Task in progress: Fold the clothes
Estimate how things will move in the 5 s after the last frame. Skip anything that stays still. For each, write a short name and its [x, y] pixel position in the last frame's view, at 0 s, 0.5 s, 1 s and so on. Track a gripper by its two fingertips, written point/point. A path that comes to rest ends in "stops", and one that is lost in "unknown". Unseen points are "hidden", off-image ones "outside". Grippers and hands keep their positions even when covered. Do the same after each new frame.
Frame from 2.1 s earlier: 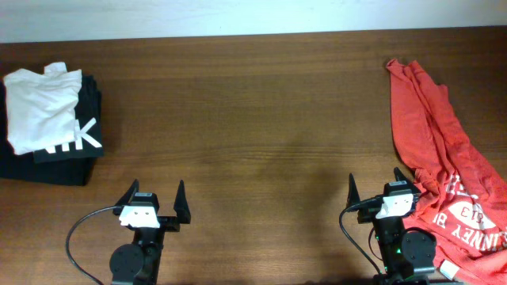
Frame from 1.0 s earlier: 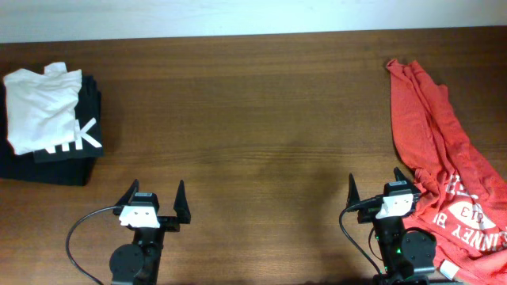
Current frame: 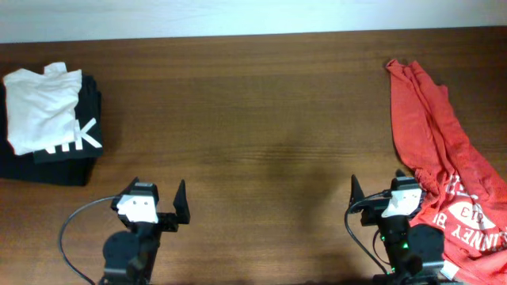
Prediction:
red soccer T-shirt: [455, 179] [455, 179] [452, 180] [372, 173] [337, 168] [337, 168] [308, 152] [247, 126] [235, 121] [231, 124] [224, 129]
robot's left gripper: [137, 181]/[180, 182] [138, 162]/[181, 163] [139, 165]/[182, 165] [139, 164]/[182, 165] [150, 156]/[190, 158] [224, 159]/[252, 164] [163, 68]/[173, 66] [195, 170]/[218, 166] [200, 199]/[213, 194] [185, 215]/[185, 215] [131, 215]/[131, 215]
robot's right gripper: [354, 176]/[396, 171] [350, 158]/[391, 156] [414, 201]/[433, 213] [303, 165]/[303, 165] [309, 161]/[345, 159] [359, 189]/[398, 199] [359, 189]/[397, 199] [358, 189]/[397, 199] [357, 191]/[395, 201] [357, 191]/[395, 201] [338, 163]/[363, 170]

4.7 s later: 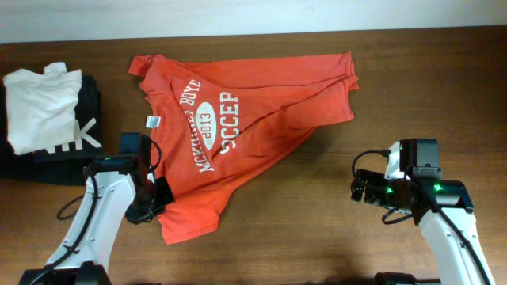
red soccer T-shirt: [227, 126] [223, 131] [225, 132] [228, 134] [230, 136] [233, 138] [233, 138] [233, 138] [233, 138] [247, 147] [261, 147]
robot's left gripper: [161, 209]/[161, 209] [130, 213]/[130, 213] [131, 213]/[131, 213] [131, 210]/[131, 210] [130, 209]/[130, 209] [130, 209]/[130, 209] [130, 209]/[130, 209] [130, 209]/[130, 209] [130, 209]/[130, 209] [119, 154]/[119, 154] [68, 131]/[68, 131]
robot's right gripper: [353, 187]/[390, 196] [333, 150]/[350, 154] [334, 143]/[334, 143] [352, 106]/[360, 108] [351, 158]/[365, 163] [342, 146]/[346, 147] [339, 143]/[360, 145] [343, 156]/[361, 157] [346, 159]/[347, 159] [404, 143]/[405, 143] [502, 112]/[503, 112]

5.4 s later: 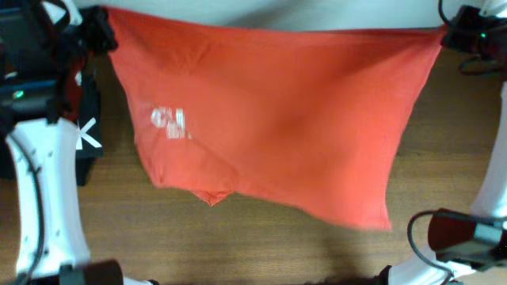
red soccer T-shirt: [277, 112] [246, 22] [288, 115] [285, 139] [286, 126] [285, 124] [285, 123] [285, 123] [285, 123] [283, 127] [275, 137]
robot's left gripper: [104, 13]/[104, 13] [98, 10]/[98, 10] [178, 180]/[178, 180] [164, 192]/[164, 192] [175, 138]/[175, 138] [169, 126]/[169, 126] [176, 145]/[194, 138] [217, 170]/[218, 170] [187, 143]/[222, 144] [162, 180]/[177, 176] [151, 217]/[151, 217]
robot's right gripper: [449, 23]/[450, 23] [479, 33]/[479, 33] [424, 167]/[424, 167] [441, 190]/[441, 191] [418, 138]/[418, 138] [409, 126]/[413, 128] [397, 152]/[407, 157] [392, 162]/[402, 167] [392, 162]/[402, 167] [392, 163]/[402, 167] [410, 201]/[410, 201]

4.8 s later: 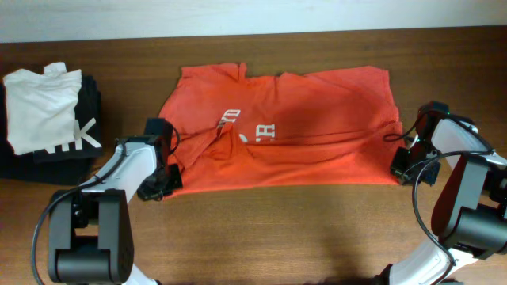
red soccer T-shirt: [280, 131] [267, 146] [267, 146] [275, 157] [280, 164] [280, 165] [280, 165] [280, 165] [280, 165] [280, 165] [280, 179]
robot's left gripper: [162, 192]/[162, 192] [150, 215]/[150, 215] [150, 214]/[150, 214] [150, 217]/[150, 217] [131, 190]/[158, 180] [162, 96]/[184, 90] [178, 91]/[194, 88] [188, 96]/[188, 96] [187, 97]/[187, 97] [188, 99]/[188, 99] [174, 136]/[174, 136]
robot's right gripper: [402, 184]/[403, 184] [396, 188]/[418, 199] [386, 179]/[402, 189] [409, 216]/[409, 216] [410, 183]/[438, 203] [400, 174]/[430, 192] [400, 175]/[430, 192] [400, 125]/[428, 141] [378, 102]/[396, 109] [392, 113]/[392, 113] [413, 151]/[413, 151]

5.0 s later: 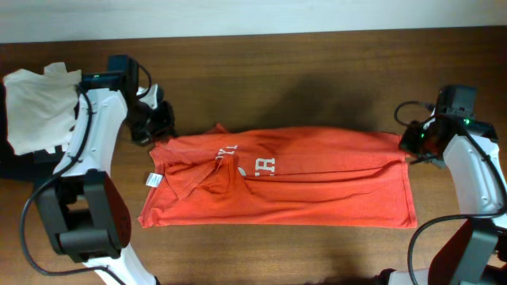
red soccer T-shirt: [280, 179] [279, 191] [276, 192] [276, 192] [276, 192] [276, 192] [276, 192] [275, 192] [259, 191] [246, 192] [240, 192]
robot's left gripper: [174, 136]/[174, 136] [152, 170]/[152, 170] [139, 192]/[161, 186] [198, 154]/[215, 151] [214, 168]/[214, 168] [232, 182]/[232, 182] [208, 168]/[219, 166] [173, 159]/[187, 154] [157, 163]/[170, 158] stops
robot's right gripper: [413, 151]/[413, 151] [427, 185]/[427, 185] [413, 190]/[438, 202] [399, 184]/[427, 197] [399, 184]/[427, 196] [399, 184]/[427, 196] [390, 184]/[427, 195] [387, 197]/[396, 199] [381, 172]/[381, 172] [295, 180]/[295, 180] [260, 191]/[276, 187]

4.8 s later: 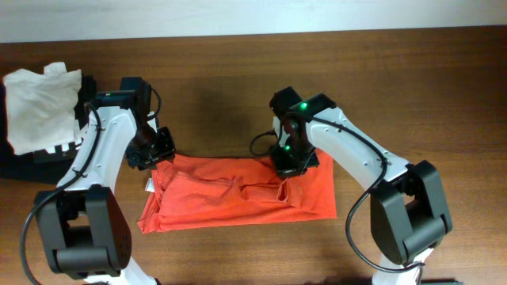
robot's left gripper: [157, 165]/[170, 159] [157, 166]/[170, 161] [156, 170]/[170, 164] [156, 170]/[170, 164] [151, 172]/[175, 163] [156, 189]/[182, 181] [145, 186]/[173, 182] [166, 185]/[167, 185] [141, 181]/[164, 177] [134, 189]/[158, 183] [159, 188]/[162, 187]
robot's right gripper: [282, 177]/[283, 177] [266, 192]/[284, 186] [273, 207]/[274, 206] [271, 211]/[272, 211] [280, 190]/[301, 185] [307, 195]/[330, 191] stops

